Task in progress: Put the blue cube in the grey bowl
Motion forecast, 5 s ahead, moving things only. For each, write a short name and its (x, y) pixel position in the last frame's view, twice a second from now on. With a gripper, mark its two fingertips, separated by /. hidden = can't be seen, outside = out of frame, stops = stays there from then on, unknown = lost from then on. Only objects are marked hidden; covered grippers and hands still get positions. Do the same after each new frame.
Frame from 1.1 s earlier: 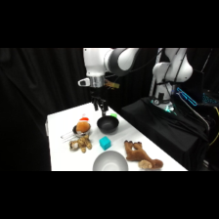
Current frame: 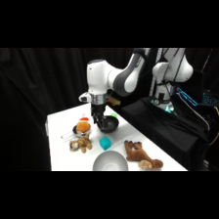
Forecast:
blue cube: (105, 143) (105, 143) (105, 143) (105, 143) (105, 143) (105, 142) (104, 136) (104, 133) (109, 138) (113, 146) (113, 156)
gripper: (95, 123)/(103, 131) (97, 130)/(104, 139) (99, 134)/(106, 143) (100, 137)/(107, 146) (102, 140)/(107, 147) (103, 142)/(106, 147) (103, 135)/(106, 141) (102, 131)/(106, 136) (107, 137)/(113, 143) (111, 144)/(117, 151) (112, 156)/(119, 163)

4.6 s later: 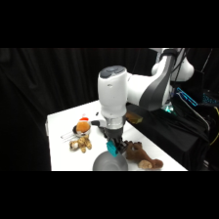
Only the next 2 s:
blue cube: (114, 148) (113, 158) (112, 168) (112, 172) (112, 172)
gripper: (111, 146)/(118, 153) (112, 158)/(119, 166) (109, 166)/(117, 176) (104, 164)/(117, 181) (105, 157)/(118, 172)

